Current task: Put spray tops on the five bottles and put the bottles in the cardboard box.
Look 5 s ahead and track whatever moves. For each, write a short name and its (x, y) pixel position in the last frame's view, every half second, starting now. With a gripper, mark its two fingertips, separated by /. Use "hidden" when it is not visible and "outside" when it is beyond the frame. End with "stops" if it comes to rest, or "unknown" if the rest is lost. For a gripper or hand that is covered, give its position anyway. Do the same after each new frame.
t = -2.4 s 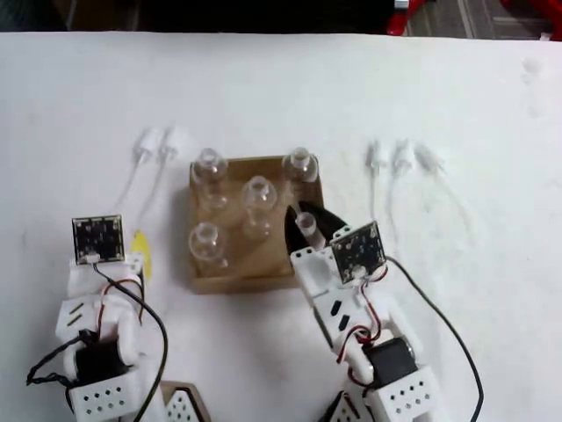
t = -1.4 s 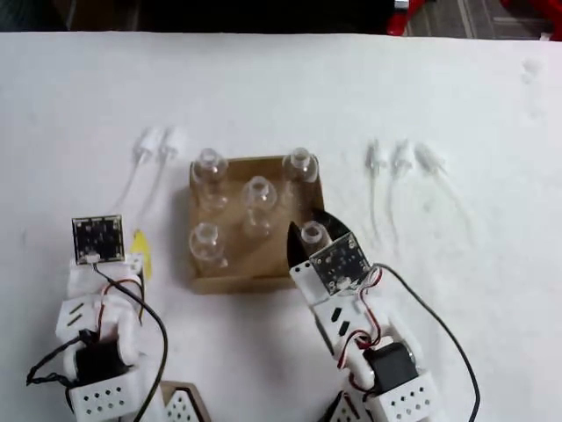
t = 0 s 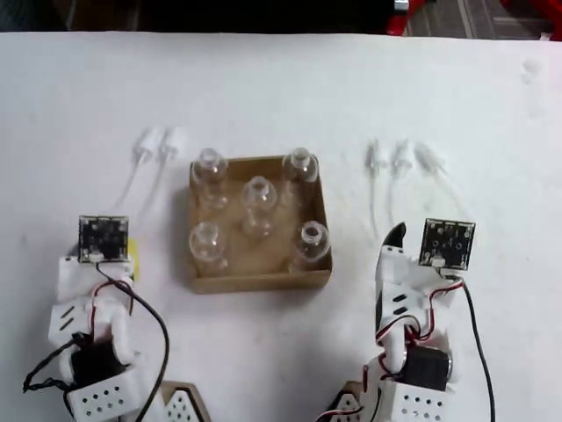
white spray top with tube: (140, 160) (140, 160) (140, 160) (140, 160) (140, 160) (145, 159) (149, 158) (152, 161) (155, 164) (137, 163) (118, 162)
white spray top with tube: (164, 164) (164, 164) (164, 164) (164, 164) (164, 164) (167, 164) (175, 165) (179, 165) stops
left gripper: (98, 239)/(131, 237) (25, 208)/(69, 205) (44, 185)/(83, 185) (86, 163)/(116, 169) (128, 142)/(149, 152) (138, 140)/(158, 148) (145, 140)/(158, 147) (149, 146)/(160, 152) (152, 152)/(162, 159) (131, 150)/(145, 156) (109, 148)/(127, 152)
right gripper: (404, 222)/(432, 225) (404, 222)/(431, 224) (404, 221)/(429, 223) (403, 218)/(428, 221) (403, 216)/(427, 220) (403, 216)/(427, 220) (390, 216)/(415, 216) stops

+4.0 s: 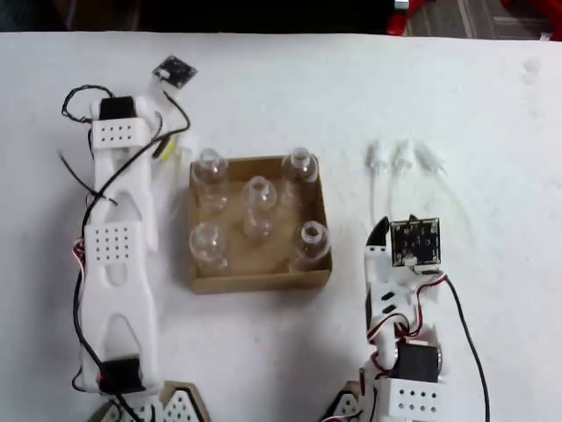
white spray top with tube: (155, 164) (137, 163) (118, 162) (99, 161) (127, 124) (154, 87) (180, 60) (193, 79) (205, 98) (202, 120) (205, 134)
left gripper: (152, 152)/(162, 159) (131, 150)/(145, 156) (109, 148)/(127, 152) (88, 146)/(109, 149) (115, 107)/(139, 108) (143, 67)/(170, 68) (169, 40)/(198, 40) (183, 57)/(209, 58) (197, 76)/(220, 78) (194, 100)/(217, 101) (198, 116)/(219, 117)

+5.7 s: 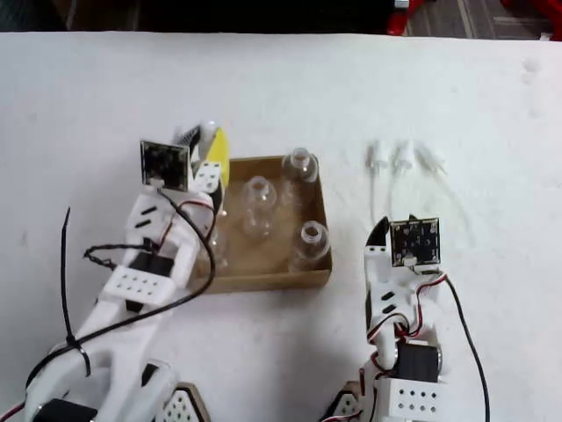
white spray top with tube: (208, 142) (211, 149) (207, 164) (209, 169) stops
left gripper: (201, 125)/(220, 127) (203, 134)/(223, 136) (199, 135)/(232, 137) (151, 120)/(196, 118) (144, 89)/(183, 89) (156, 101)/(189, 100) (166, 123)/(191, 122) (145, 96)/(167, 96) (106, 38)/(127, 38) (102, 51)/(124, 50) (107, 81)/(130, 80)

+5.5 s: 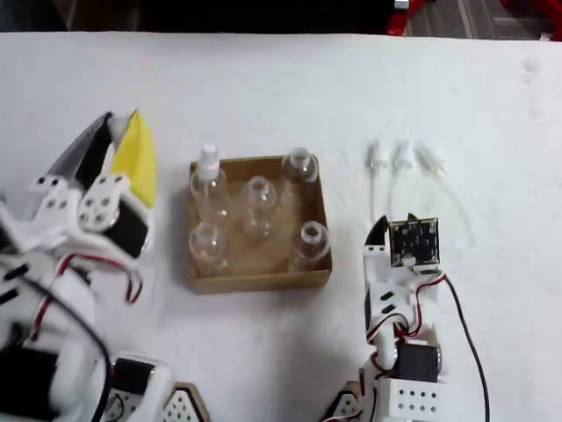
clear plastic bottle: (209, 248) (209, 248) (209, 248) (209, 248) (209, 248) (209, 248) (209, 248) (211, 249) (216, 252) stops
white spray top with tube: (115, 141) (155, 114) (169, 129) (183, 144) (183, 166) (191, 179) (196, 190) (202, 208) (215, 240) (222, 233) (210, 233)
left gripper: (112, 112)/(137, 110) (148, 87)/(170, 87) (162, 102)/(184, 102) (175, 116)/(198, 117) (176, 138)/(199, 142) (184, 155)/(206, 158) (192, 167)/(211, 171) (190, 172)/(213, 176) (186, 177)/(216, 182) (186, 180)/(216, 183) (182, 180)/(211, 183)

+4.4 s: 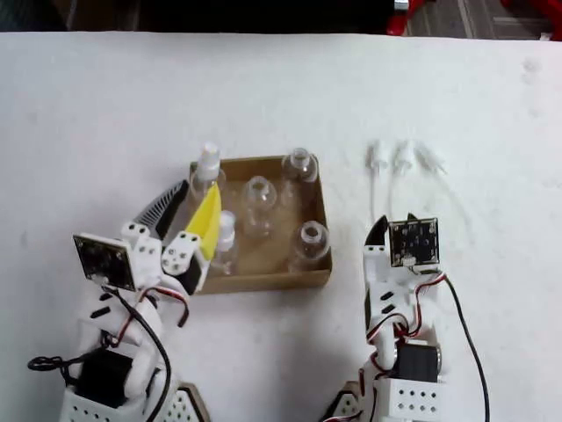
white spray top with tube: (225, 233) (209, 234) (212, 231) (215, 228) stops
left gripper: (186, 179)/(216, 183) (188, 180)/(217, 184) (157, 181)/(187, 182) (125, 183)/(157, 179) (91, 194)/(128, 189) (88, 216)/(124, 209) (119, 225)/(154, 223) (121, 227)/(158, 225) (124, 227)/(161, 222) (119, 234)/(145, 233) (145, 264)/(162, 266)
right gripper: (385, 215)/(409, 213) (385, 215)/(409, 213) (385, 215)/(409, 213) (385, 215)/(409, 213) (385, 215)/(409, 213) (385, 215)/(409, 213) (385, 215)/(409, 213) (385, 215)/(409, 213) (385, 215)/(409, 213) (391, 215)/(416, 213) (400, 210)/(417, 211)

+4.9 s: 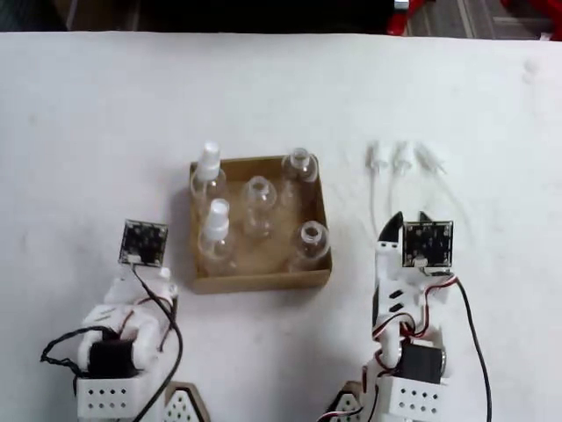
right gripper: (401, 211)/(421, 211) (396, 208)/(403, 209) (408, 164)/(418, 163) (422, 129)/(437, 131) (421, 146)/(439, 147) (422, 161)/(437, 162) (428, 174)/(440, 174) (443, 187)/(453, 188) (426, 211)/(437, 211) (414, 218)/(425, 219) (404, 216)/(416, 217)

